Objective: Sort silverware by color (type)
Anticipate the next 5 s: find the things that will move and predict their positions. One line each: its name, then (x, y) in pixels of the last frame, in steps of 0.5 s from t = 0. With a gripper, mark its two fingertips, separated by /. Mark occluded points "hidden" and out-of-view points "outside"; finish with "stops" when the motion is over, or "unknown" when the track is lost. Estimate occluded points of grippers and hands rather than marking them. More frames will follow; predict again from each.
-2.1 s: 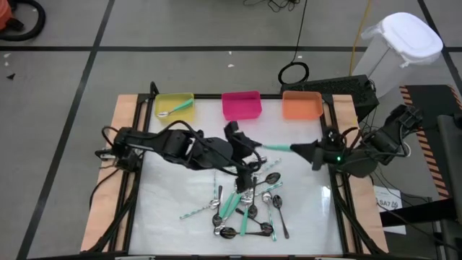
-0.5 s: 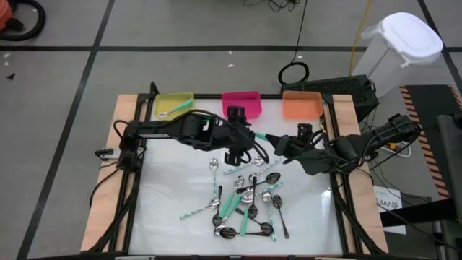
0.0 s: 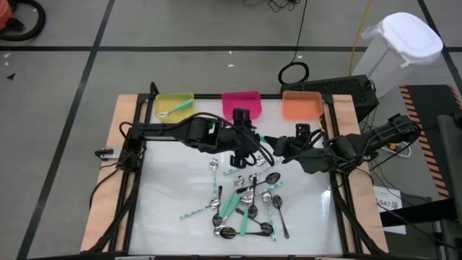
spoon with mint green handle: (245, 134) (242, 135) (240, 135) (239, 135) (239, 135) (238, 134) (225, 117) (209, 96) (192, 78) (181, 69) (185, 74)
robot's left gripper: (256, 128)/(255, 142) (256, 132)/(255, 139) (254, 135)/(254, 138) (255, 132)/(255, 140) (254, 133)/(254, 137) (251, 135)/(251, 139) (233, 120)/(233, 124) (218, 95)/(219, 98) (195, 73)/(197, 75) (187, 67)/(189, 69) (191, 73)/(193, 75)
robot's right gripper: (265, 137)/(267, 137) (264, 136)/(265, 136) (262, 136)/(263, 137) (262, 136)/(263, 137) (262, 136)/(263, 136) (262, 135)/(265, 136) (276, 136)/(280, 134) (290, 133)/(293, 130) (296, 112)/(300, 111) (290, 109)/(294, 109) (282, 112)/(287, 111)

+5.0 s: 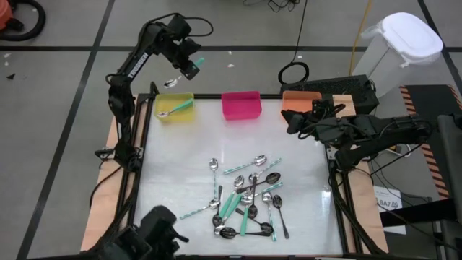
spoon with mint green handle: (185, 74) (193, 87) (185, 104) (183, 111) (177, 104) (174, 99) (175, 98) (175, 101) (174, 106) stops
robot's left gripper: (191, 73)/(193, 75) (200, 85)/(202, 87) (192, 101)/(194, 104) (191, 108)/(192, 110) (181, 92)/(183, 94) (179, 93)/(180, 94) (182, 96)/(184, 97) (180, 99)/(182, 100) (180, 101)/(181, 103) (178, 106)/(179, 108) (176, 105)/(178, 108)

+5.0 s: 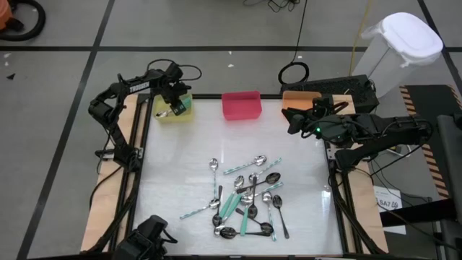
robot's left gripper: (176, 105)/(178, 108) (180, 99)/(182, 103) (195, 116)/(197, 120) (214, 150)/(217, 155) (215, 178)/(218, 183) (215, 176)/(217, 181) (215, 177)/(217, 182) (213, 185)/(215, 190) (210, 186)/(212, 192) stops
robot's right gripper: (282, 110)/(287, 109) (282, 110)/(287, 109) (282, 121)/(287, 119) (290, 146)/(295, 143) (294, 161)/(298, 155) (295, 174)/(301, 173) (271, 187)/(278, 185) (250, 200)/(257, 199) (245, 209)/(251, 207) stops

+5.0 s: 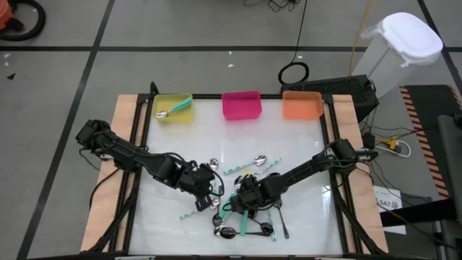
spoon with mint green handle: (245, 214) (251, 215) (252, 216) (258, 217) (261, 221) (266, 218) (271, 216) (270, 216) (273, 208) (274, 205) (275, 201)
dark metal spoon: (253, 199) (256, 199) (256, 199) (259, 201) (261, 204) stops
spoon with patterned teal handle: hidden hidden hidden hidden hidden hidden hidden (262, 201) (263, 194) (263, 192) (264, 187)
robot's right gripper: (243, 207)/(249, 206) (248, 205)/(248, 205) (248, 207)/(248, 207) (254, 208)/(254, 208) (256, 217)/(256, 217) (256, 218)/(256, 218) (265, 211)/(265, 211) (262, 218)/(262, 218) (269, 203)/(269, 203) (269, 206)/(269, 206) (268, 198)/(268, 198)

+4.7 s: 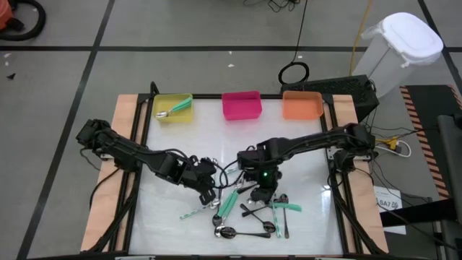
spoon with mint green handle: (274, 204) (276, 199) (278, 193) (270, 180) (258, 154) (250, 136) (246, 125) (245, 123) stops
spoon with patterned teal handle: (263, 191) (264, 185) (265, 179) (261, 174) (256, 179) stops
robot's left gripper: (211, 179)/(214, 185) (212, 180)/(214, 185) (232, 182)/(233, 188) (245, 173)/(246, 180) (251, 159)/(253, 165) (255, 144)/(257, 149) (255, 139)/(257, 143) (256, 138)/(256, 139) (255, 135)/(258, 141) (254, 135)/(259, 142) (255, 140)/(256, 141)
robot's right gripper: (266, 202)/(266, 202) (270, 200)/(270, 200) (271, 194)/(271, 194) (261, 178)/(261, 178) (251, 151)/(251, 151) (244, 124)/(244, 124) (242, 117)/(242, 117) stops

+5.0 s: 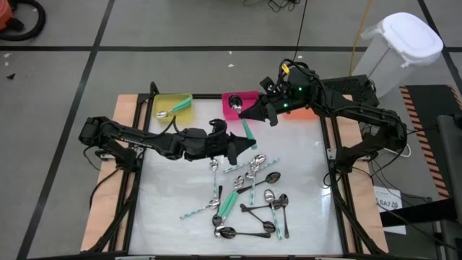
spoon with mint green handle: (243, 121) (240, 113) (229, 98) (225, 94) (224, 92) (223, 90) (225, 90) (226, 90) (224, 98) (220, 110) (217, 123)
robot's left gripper: (255, 140)/(256, 141) (256, 132)/(257, 132) (249, 110)/(250, 110) (246, 104)/(246, 104) (245, 102)/(245, 101) (245, 102)/(245, 101) (245, 102)/(245, 101) (245, 104)/(246, 101) (244, 111)/(247, 111) (225, 105)/(230, 118) (214, 121)/(216, 137)
robot's right gripper: (239, 115)/(239, 115) (252, 108)/(251, 104) (259, 117)/(261, 110) (255, 115)/(258, 106) (246, 114)/(250, 105) (244, 111)/(248, 102) (242, 109)/(244, 105) (246, 107)/(247, 103) (262, 102)/(263, 99) (262, 113)/(264, 109) (241, 132)/(242, 128)

